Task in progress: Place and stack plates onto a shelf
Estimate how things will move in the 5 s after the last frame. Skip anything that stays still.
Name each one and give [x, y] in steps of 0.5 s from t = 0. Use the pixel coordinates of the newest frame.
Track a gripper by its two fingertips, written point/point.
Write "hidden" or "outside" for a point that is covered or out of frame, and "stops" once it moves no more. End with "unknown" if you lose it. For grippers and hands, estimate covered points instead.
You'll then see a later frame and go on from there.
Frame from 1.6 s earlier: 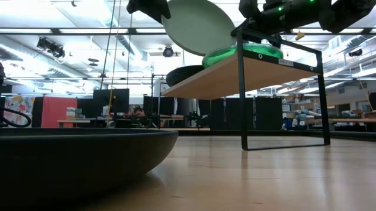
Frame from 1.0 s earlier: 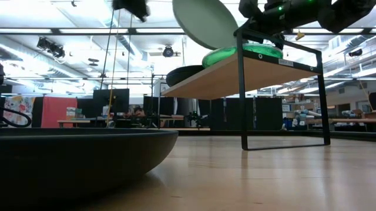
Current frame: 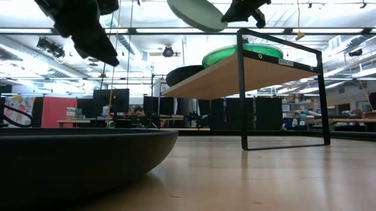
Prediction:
pale green plate: [197, 12] [196, 33] [194, 55] [192, 64] [192, 71] stops
robot's left gripper: [117, 63]/[115, 55] [126, 64]/[123, 55] [125, 64]/[123, 55] [125, 65]/[123, 55] [125, 65]/[123, 56] [125, 65]/[123, 56] [125, 65]/[122, 56] [106, 67]/[103, 52] [43, 77]/[42, 56] outside outside
robot's right gripper: [223, 21]/[223, 21] [218, 46]/[218, 47] [218, 65]/[219, 66] [219, 70]/[220, 70] [218, 69]/[220, 71] [216, 67]/[223, 72] [220, 44]/[228, 53] [225, 0]/[226, 17] outside outside outside

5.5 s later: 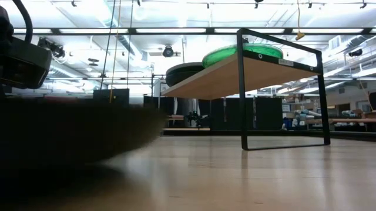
black plate: [53, 132] [49, 148] [56, 76] [97, 23] [168, 56] [174, 55] [173, 40] [175, 42] [178, 37] [180, 27] [185, 7]
robot's left gripper: outside outside outside [84, 60]/[85, 58] [128, 72]/[129, 71] [135, 67]/[136, 65] [133, 54]/[134, 53] [134, 52]/[136, 49] [137, 46]/[139, 41] [137, 46]/[142, 33] [128, 11]/outside
robot's right gripper: outside outside outside outside outside/[206, 18] [198, 16]/[203, 32] [195, 19]/[200, 33] [197, 24]/[199, 29] [197, 26]/[198, 29] [199, 28]/[200, 31] [199, 29]/[199, 30]

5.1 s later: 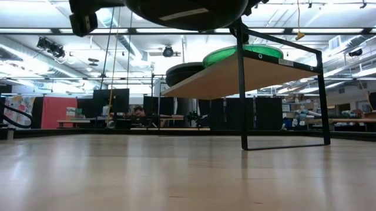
black plate: [186, 4] [186, 3] [185, 1] [199, 0] [210, 0] [204, 0] [202, 1] [200, 1] [195, 16] [190, 33] [186, 49]
robot's left gripper: [126, 4]/outside outside outside outside [91, 25]/[82, 21] [98, 37]/[91, 33] [103, 48]/[96, 45] [103, 56]/[97, 53] [103, 59]/[97, 56] [104, 61]/[98, 59] [103, 62]/[98, 59]
robot's right gripper: [199, 29]/[199, 30] [199, 29]/[199, 30] [198, 28]/[199, 29] [202, 13]/[203, 13] [209, 4]/[209, 5] [208, 10]/[208, 11] [208, 14]/[209, 15] [209, 20]/[209, 21] [215, 38]/[216, 38] [207, 46]/[207, 47] [205, 62]/[205, 63]

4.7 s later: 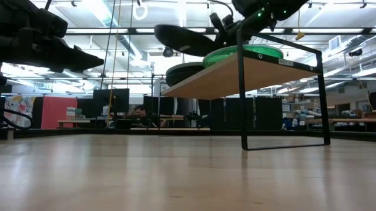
black plate: [187, 40] [186, 55] [189, 63] [192, 66] stops
robot's left gripper: [103, 62]/[98, 60] [103, 61]/[98, 59] [103, 62]/[98, 60] [103, 62]/[98, 59] [100, 53]/[94, 50] [99, 44]/[92, 40] stops
robot's right gripper: [206, 54]/[206, 54] [206, 65]/[207, 66] [209, 69]/[210, 70] [208, 67]/[212, 71] [207, 66]/[212, 71] [204, 57]/[207, 62] [217, 30]/[218, 31] [240, 4]/[240, 4] outside outside outside

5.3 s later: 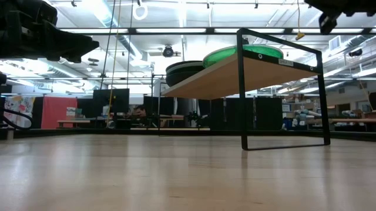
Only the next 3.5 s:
robot's right gripper: [304, 1]/[304, 1] [301, 23]/[301, 23] [294, 40]/[293, 40] [291, 48]/[291, 49] [291, 57]/[290, 57] stops

